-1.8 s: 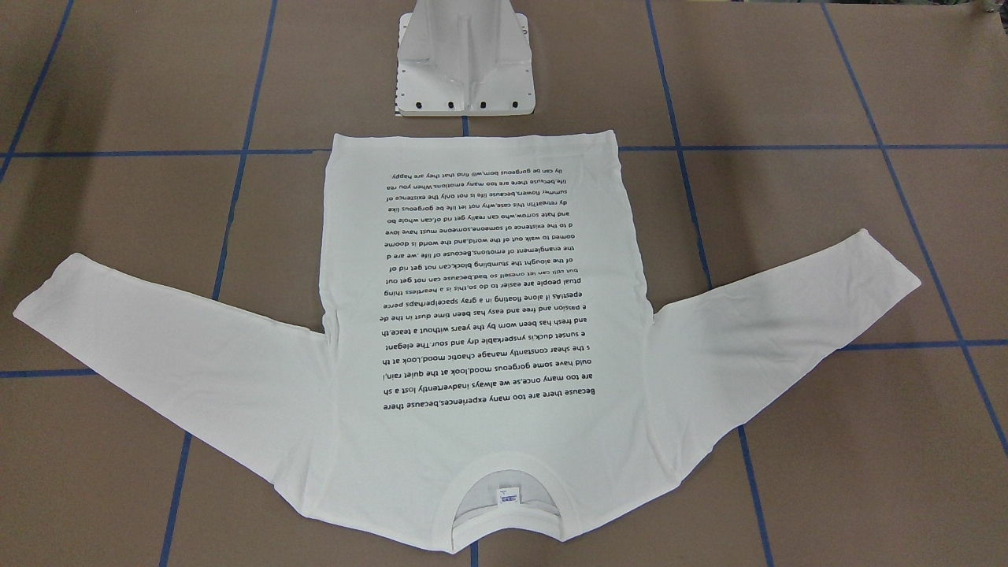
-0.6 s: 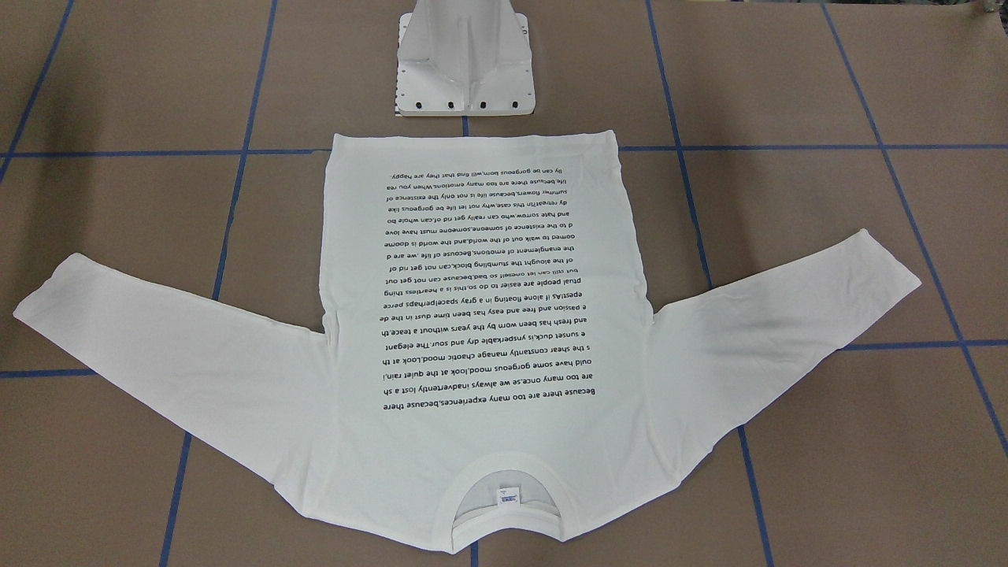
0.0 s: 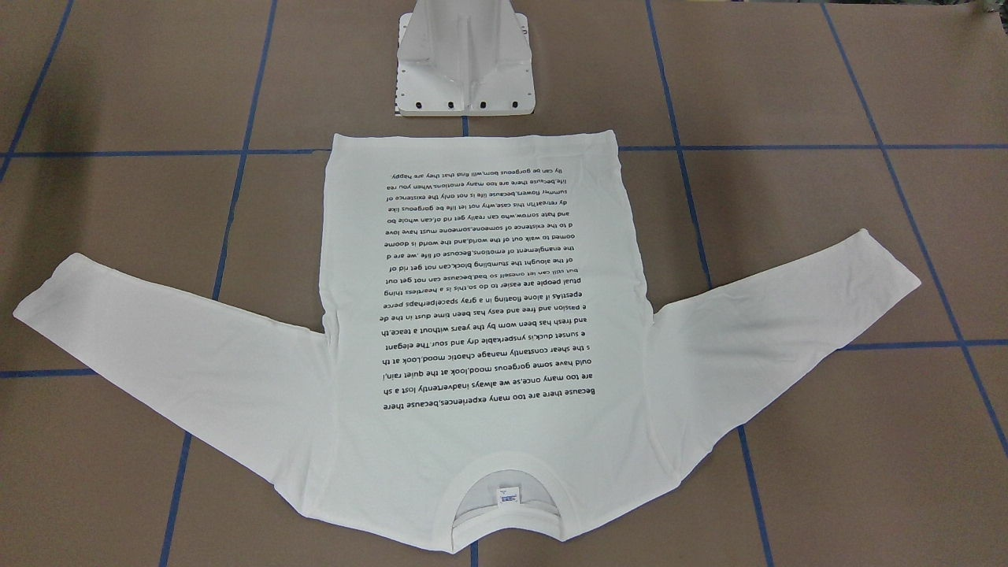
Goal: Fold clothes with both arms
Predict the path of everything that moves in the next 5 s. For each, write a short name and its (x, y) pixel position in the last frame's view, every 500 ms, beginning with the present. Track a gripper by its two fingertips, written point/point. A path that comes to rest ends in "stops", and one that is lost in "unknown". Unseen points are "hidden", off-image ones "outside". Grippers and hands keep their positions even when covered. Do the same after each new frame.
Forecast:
white long-sleeve printed shirt: (477, 343) (477, 343) (477, 343) (477, 343) (477, 343) (477, 343) (477, 343) (480, 344) (484, 345) (499, 345) (513, 345)
robot's right gripper: outside outside (33, 288)/outside (47, 317)/(3, 320) (45, 316)/(7, 319) (45, 315)/(27, 317) (38, 307)/(37, 307) (24, 319)/(23, 319) (64, 357)/(62, 357) (204, 372)/(203, 372) (369, 372)/(368, 372)

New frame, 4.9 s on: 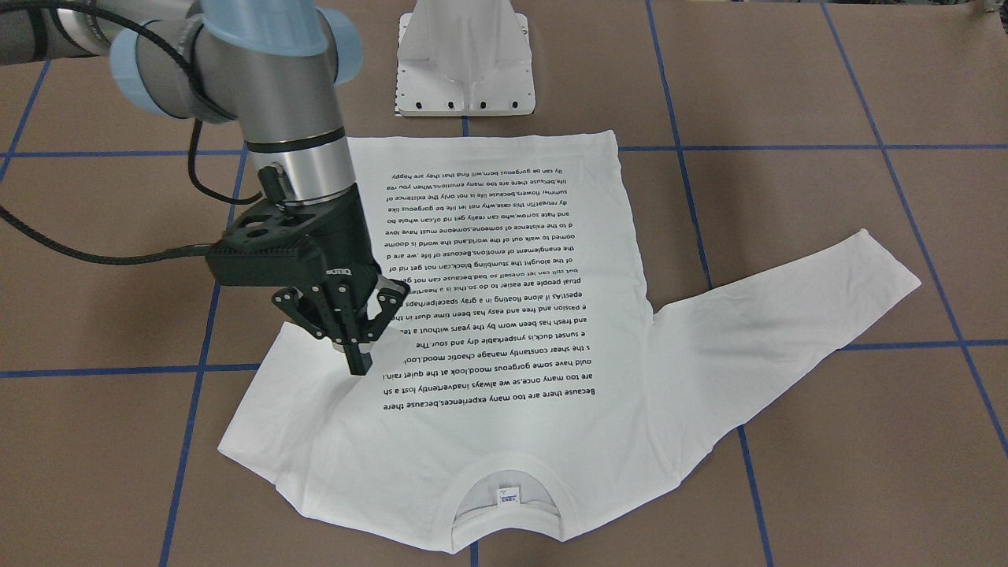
robot's left gripper: outside outside outside outside outside outside outside (984, 245)/(923, 220) (912, 253)/(857, 234) (894, 253)/(842, 236) (890, 240)/(846, 224)
robot's right gripper: (351, 372)/(350, 372) (498, 343)/(496, 343) (595, 341)/(594, 341) (611, 320)/(610, 320) (645, 305)/(596, 309) (591, 326)/(519, 322) (362, 325)/(283, 327) (103, 272)/(16, 291) (14, 249)/outside stops

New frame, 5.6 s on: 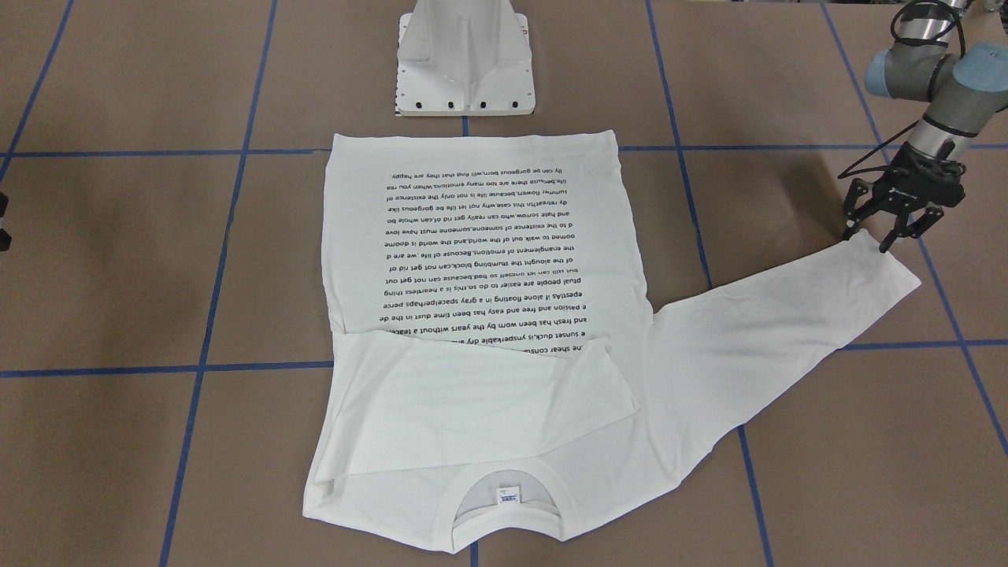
white long-sleeve printed shirt: (528, 340) (527, 340) (526, 340) (520, 342) (513, 343) (504, 343) (495, 343) stops
robot's left gripper: (880, 251)/(844, 239) (862, 250)/(854, 246) (842, 258)/(840, 257) (800, 304)/(798, 303) (706, 365)/(704, 364) (549, 357)/(546, 356) (438, 319)/(436, 318) (398, 288)/(395, 287) (412, 276)/(378, 256) (552, 308)/(498, 273) (752, 348)/(693, 305)
robot's right gripper: (9, 249)/outside (9, 251)/outside (9, 252)/outside (9, 252)/outside (9, 254)/outside (9, 255)/outside (9, 255)/outside (9, 256)/outside (23, 263)/outside (206, 302)/(131, 313) (367, 285)/(297, 285)

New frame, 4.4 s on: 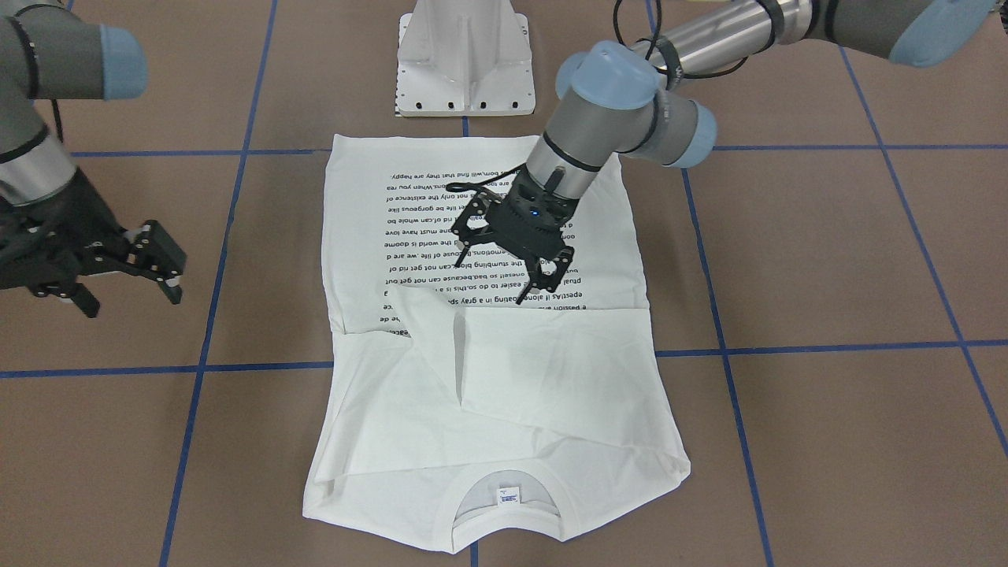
robot's left gripper: (513, 299)/(459, 265) (711, 343)/(654, 301) (830, 346)/(768, 301) (838, 343)/(775, 299) (839, 343)/(776, 299) (838, 344)/(775, 300) (837, 343)/(774, 300) (831, 340)/(767, 298) (787, 291)/(726, 254) (723, 209)/(669, 186) (652, 167)/(604, 154)
robot's right gripper: (159, 298)/(82, 312) (340, 287)/(269, 289) (452, 305)/(387, 297) (480, 322)/(422, 309) (466, 325)/(412, 310) (403, 340)/(351, 331) (304, 408)/(240, 409) (304, 384)/(232, 389) (274, 263)/(207, 261) (284, 195)/(229, 196) (287, 159)/(233, 157)

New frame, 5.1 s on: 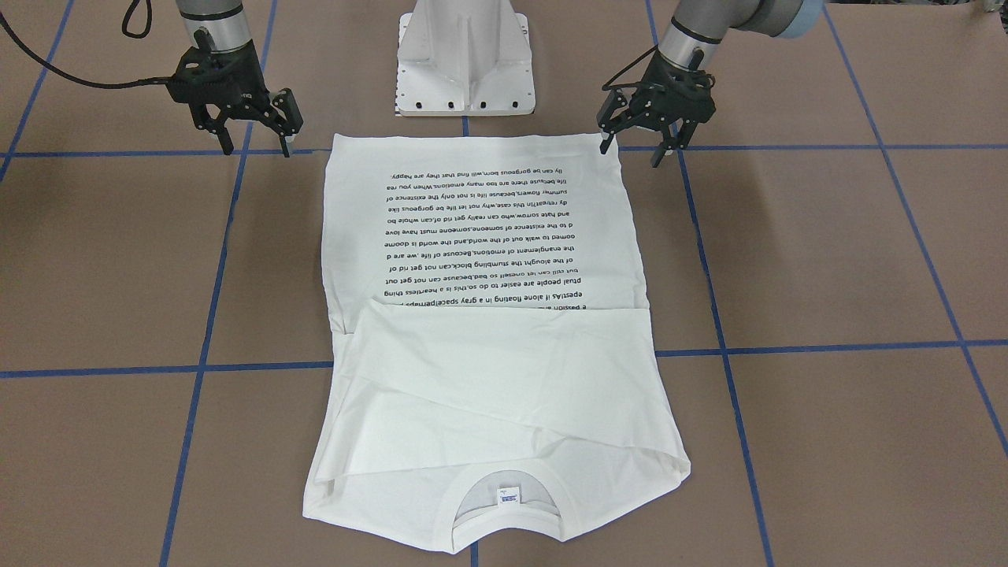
robot's left gripper: (644, 162)/(598, 151) (634, 151)/(590, 146) (622, 150)/(601, 148) (619, 144)/(598, 142) (616, 141)/(598, 139) (610, 143)/(609, 143) (603, 140)/(603, 140) (591, 129)/(591, 129) stops
robot's right gripper: (289, 155)/(235, 153) (300, 155)/(246, 153) (301, 157)/(248, 154) (301, 157)/(248, 155) (301, 157)/(248, 155) (302, 157)/(249, 154) (315, 151)/(262, 150) (327, 145)/(276, 143) (353, 147)/(310, 146) (355, 144)/(326, 144) (349, 143)/(329, 143)

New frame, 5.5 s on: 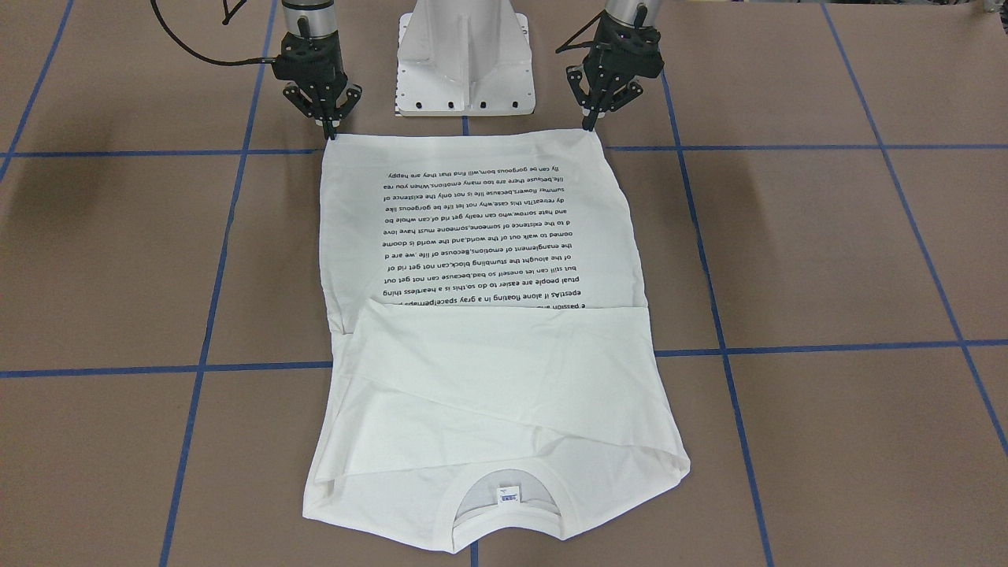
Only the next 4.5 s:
white long-sleeve printed shirt: (490, 342) (472, 307) (454, 273) (447, 276) (448, 312) (451, 339) (453, 351) stops
robot's left gripper: (586, 130)/(586, 130) (585, 78)/(585, 77) (586, 48)/(586, 48) (606, 106)/(605, 106) (633, 193)/(632, 193) (648, 281)/(647, 281) (643, 327)/(643, 327) (641, 382)/(641, 382) (644, 400)/(643, 400) (643, 371)/(614, 367)
robot's right gripper: (333, 140)/(332, 140) (287, 64)/(285, 64) (274, 28)/(272, 28) (235, 63)/(233, 63) (232, 158)/(230, 158) (241, 231)/(239, 231) (251, 303)/(248, 302) (271, 388)/(269, 387) (272, 400)/(270, 399) (294, 396)/(258, 392)

